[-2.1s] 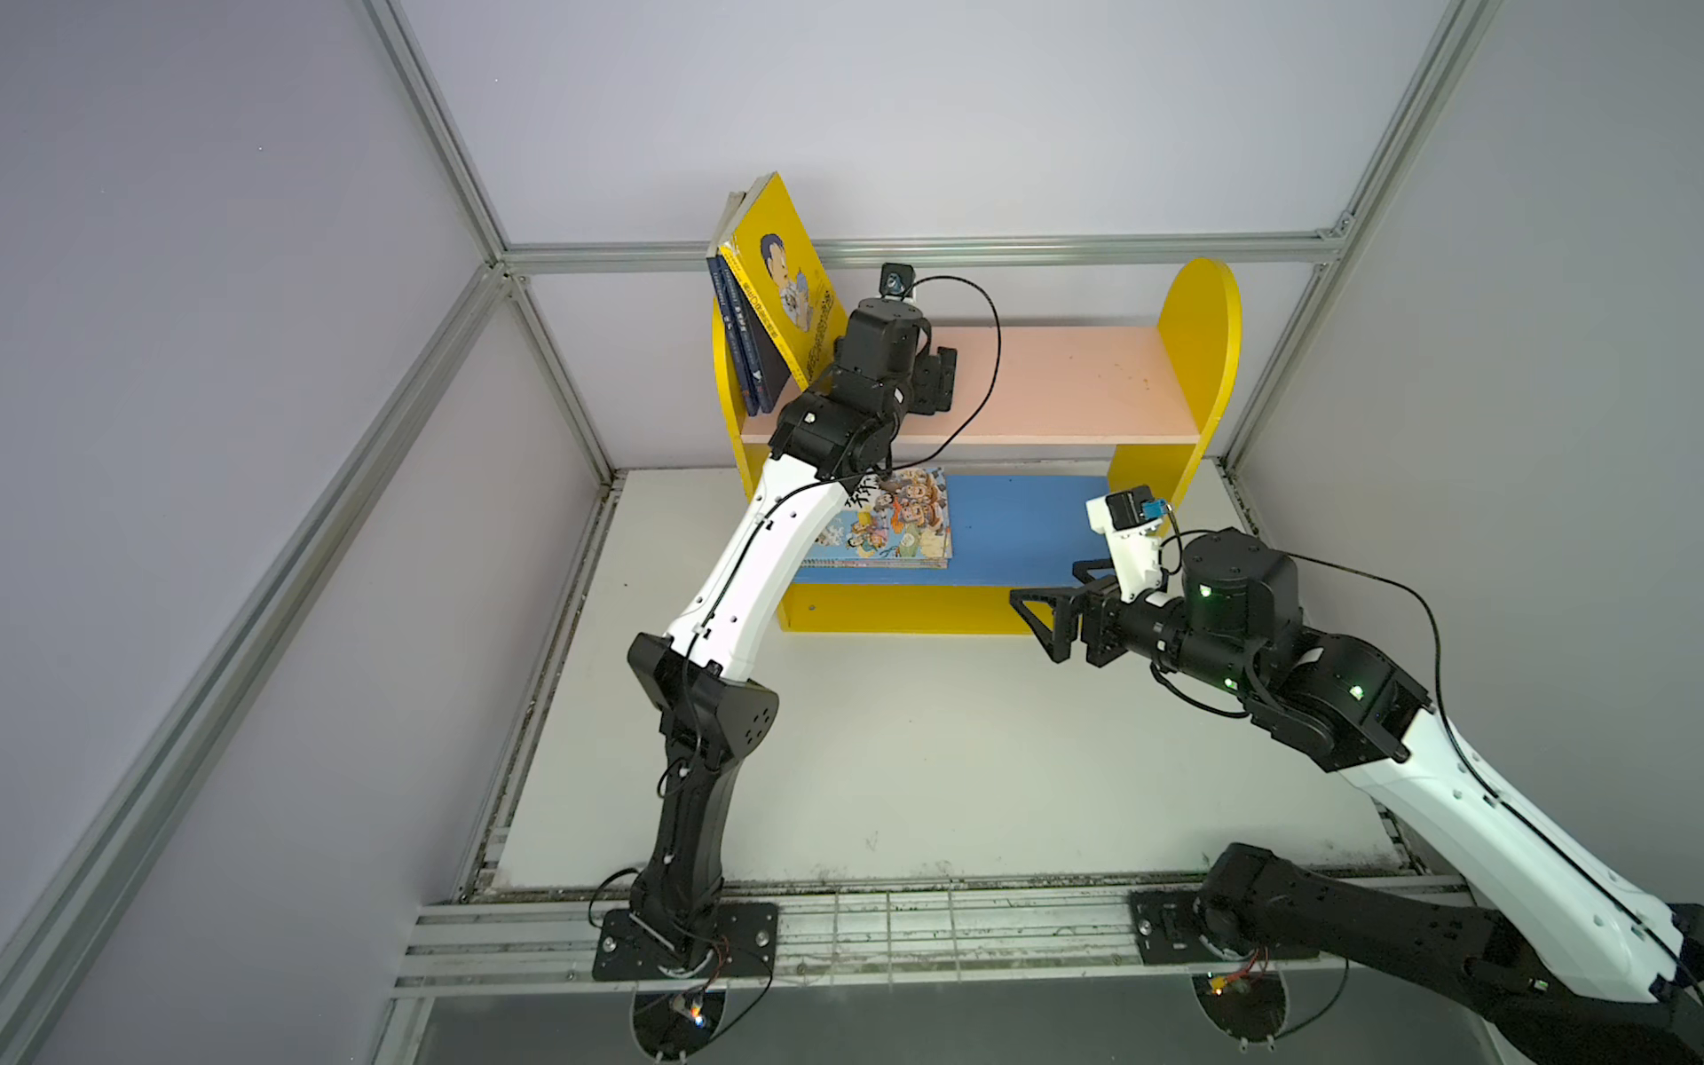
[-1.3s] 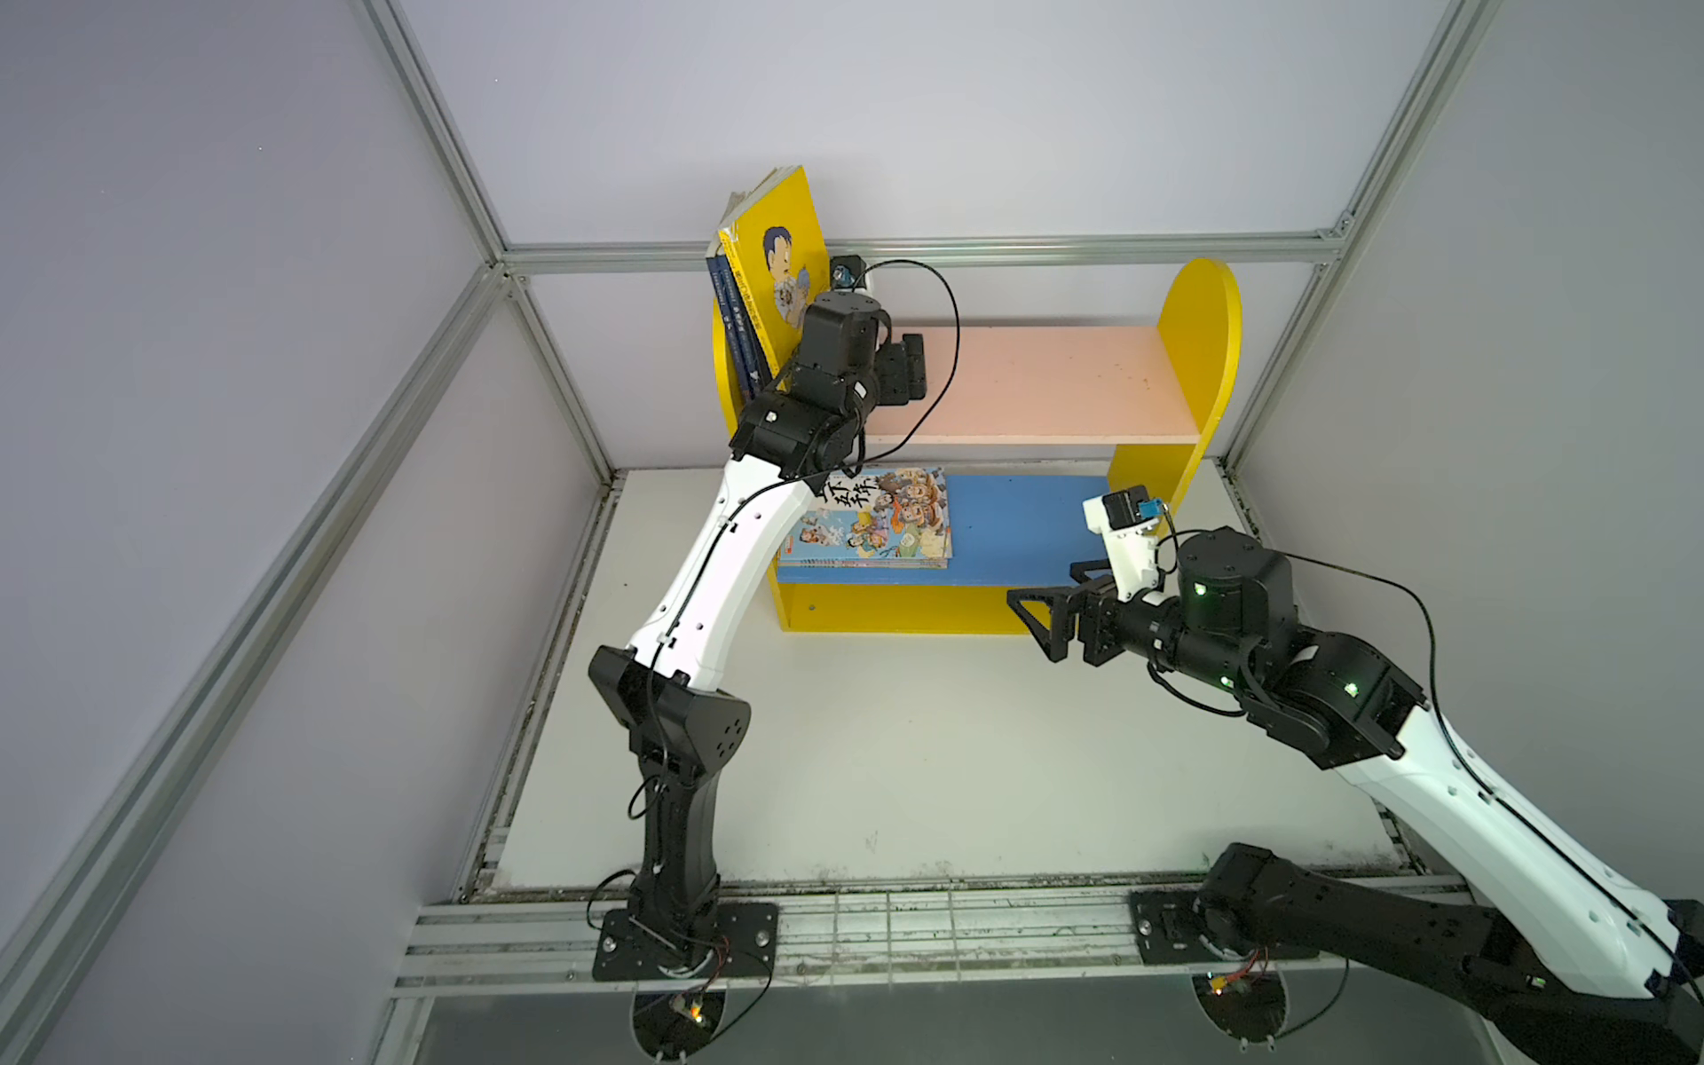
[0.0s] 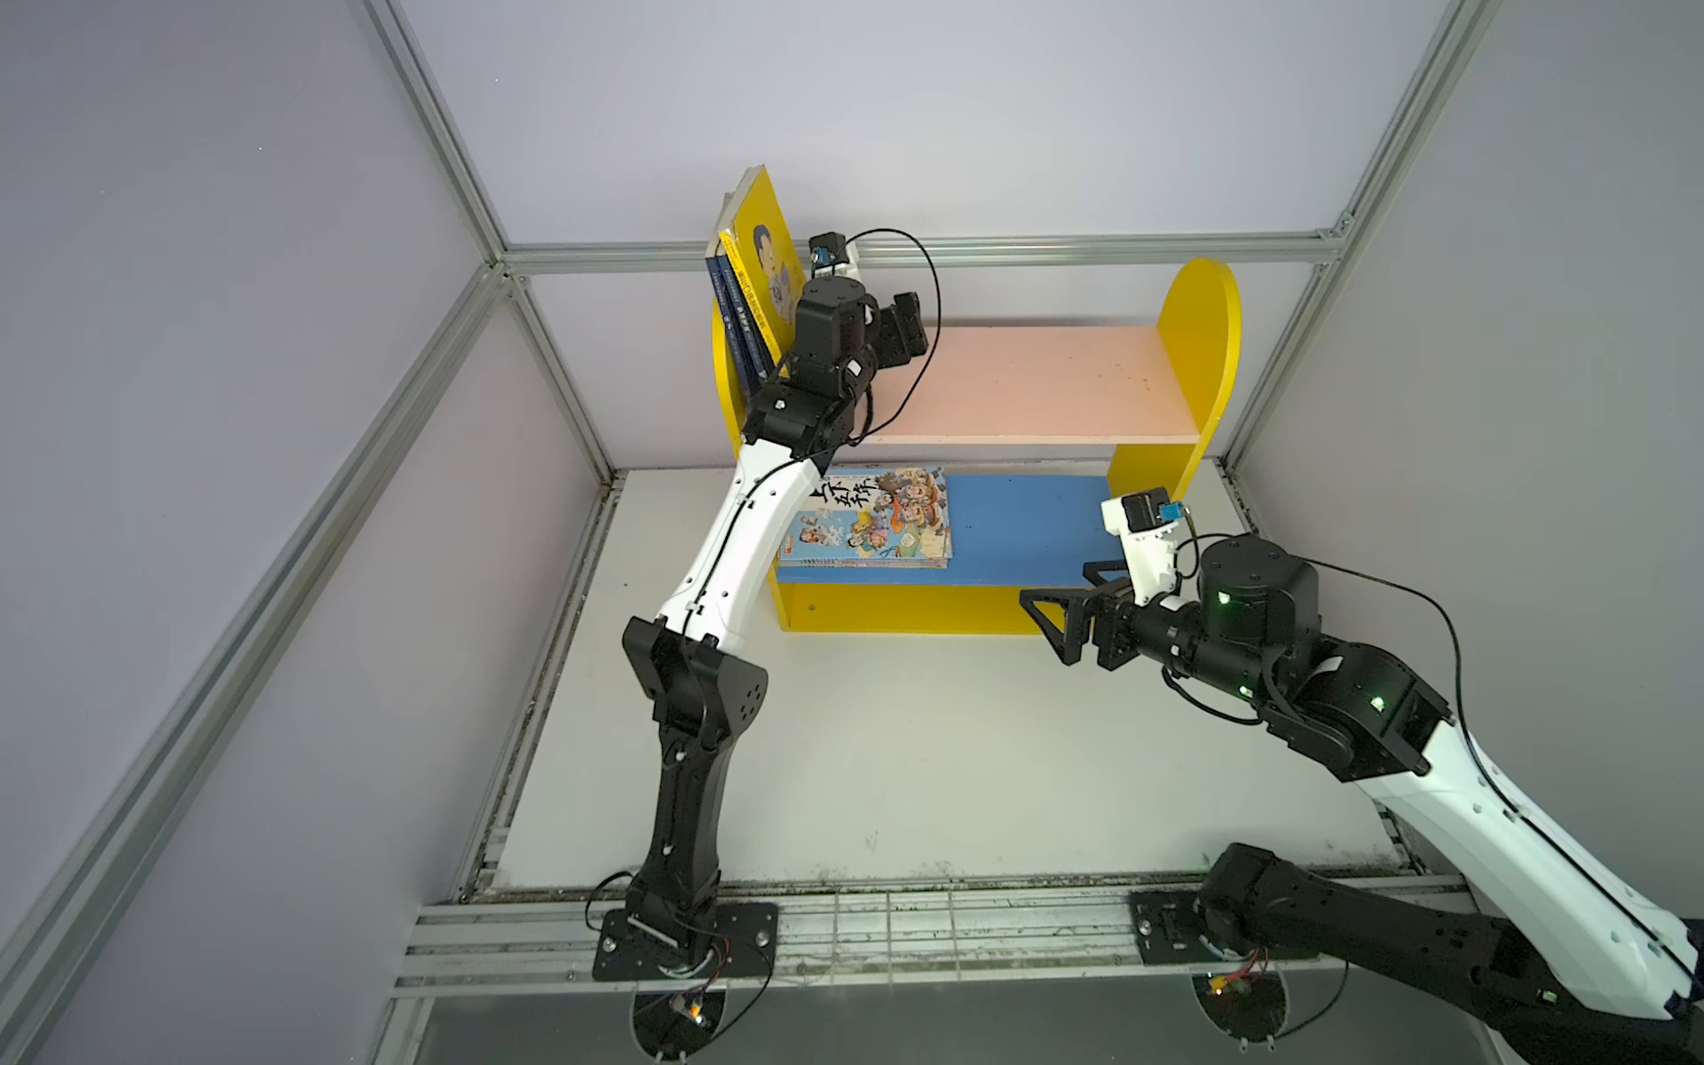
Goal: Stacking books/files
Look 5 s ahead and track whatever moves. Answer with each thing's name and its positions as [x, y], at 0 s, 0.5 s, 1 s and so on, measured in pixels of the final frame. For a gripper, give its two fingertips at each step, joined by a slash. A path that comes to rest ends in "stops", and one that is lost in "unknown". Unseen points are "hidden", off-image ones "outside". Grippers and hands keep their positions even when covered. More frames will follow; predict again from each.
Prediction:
robot's left gripper: [851, 311]/[913, 296] [847, 328]/[912, 316] [835, 328]/[904, 321] [828, 331]/[900, 325] [842, 320]/[916, 312] [855, 308]/[932, 298] [843, 282]/[927, 277] [708, 412]/[804, 421] [629, 568]/[707, 545] [593, 623]/[662, 587] [621, 628]/[684, 598]
robot's right gripper: [1019, 595]/[1079, 569] [1020, 600]/[1080, 575] [1025, 604]/[1085, 579] [1025, 604]/[1085, 580] [1023, 604]/[1083, 580] [1023, 605]/[1083, 580] [1060, 586]/[1129, 565] [1131, 596]/[1213, 576] [1174, 627]/[1259, 630] [1201, 625]/[1277, 644] [1183, 612]/[1251, 629]

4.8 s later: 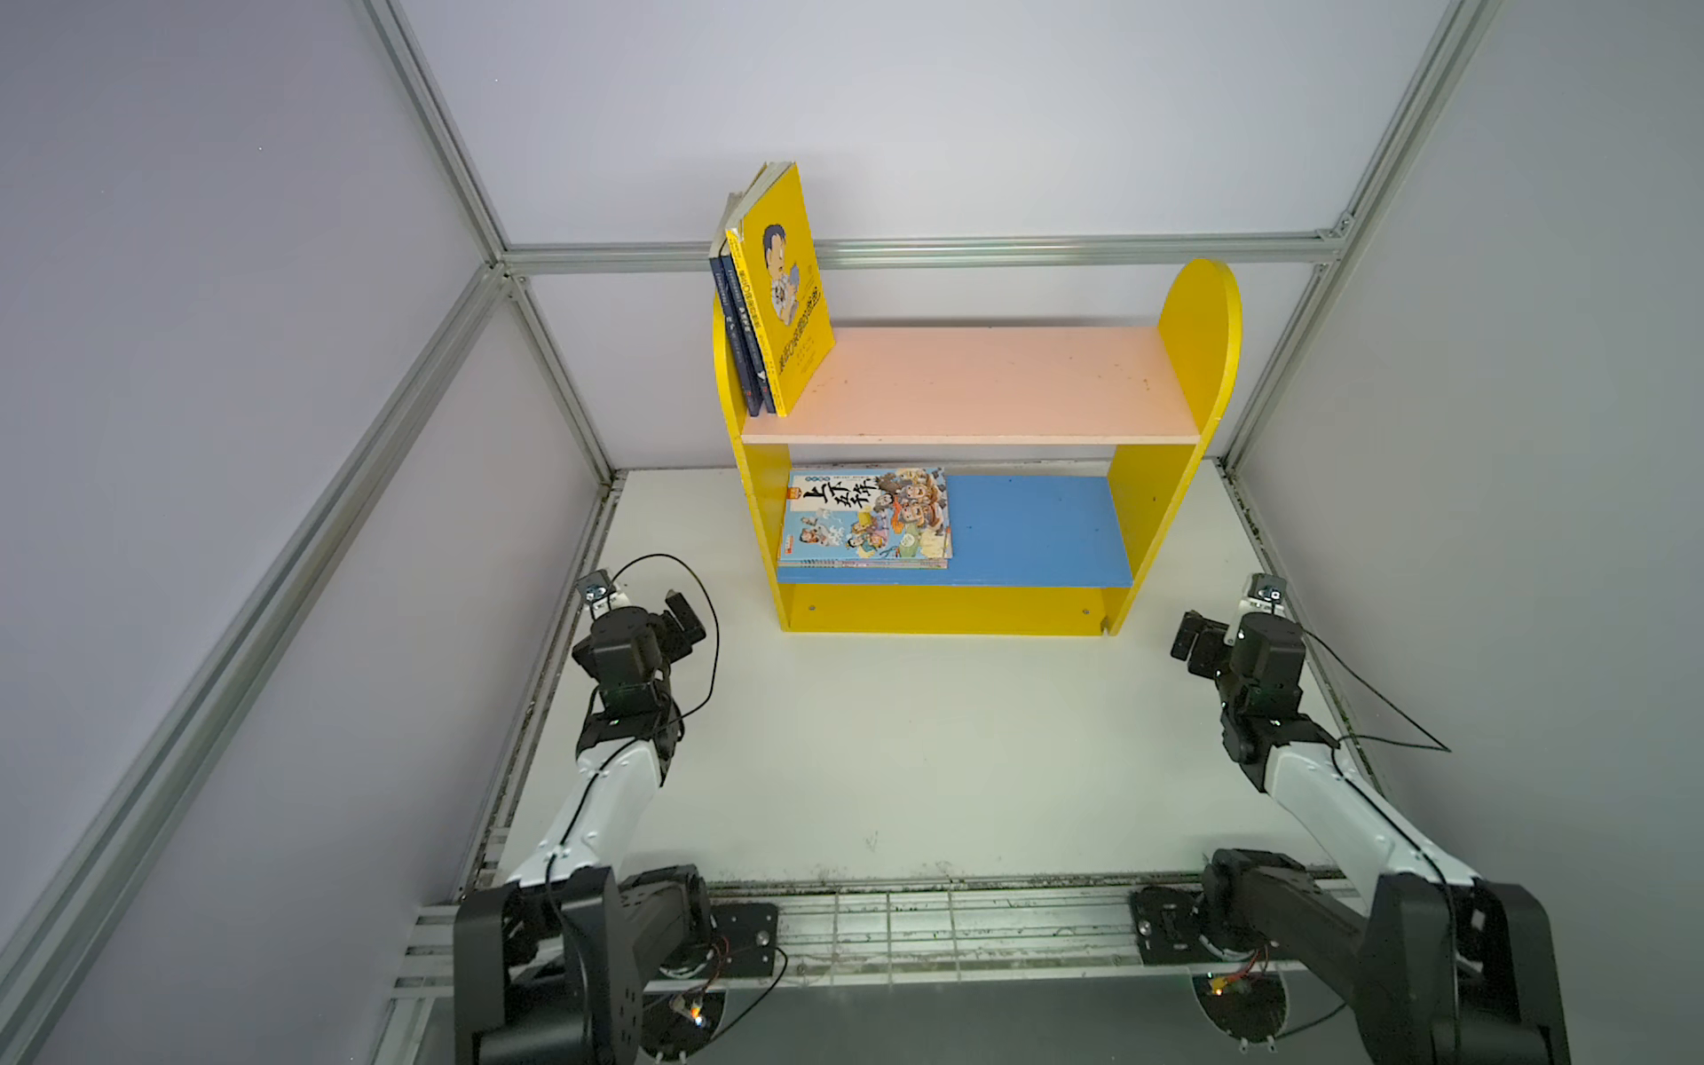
robot's left gripper: [606, 627]/[672, 594] [647, 600]/[709, 579] [664, 572]/[729, 563] [666, 551]/[736, 551] [677, 591]/[745, 590] [691, 625]/[755, 622] [694, 608]/[757, 605] stops
robot's right gripper: [1201, 615]/[1273, 635] [1178, 614]/[1246, 629] [1157, 632]/[1221, 645] [1152, 606]/[1216, 616] [1148, 611]/[1212, 619] [1143, 605]/[1207, 612] [1139, 603]/[1205, 610] [1146, 623]/[1214, 632] [1147, 605]/[1214, 615] stops

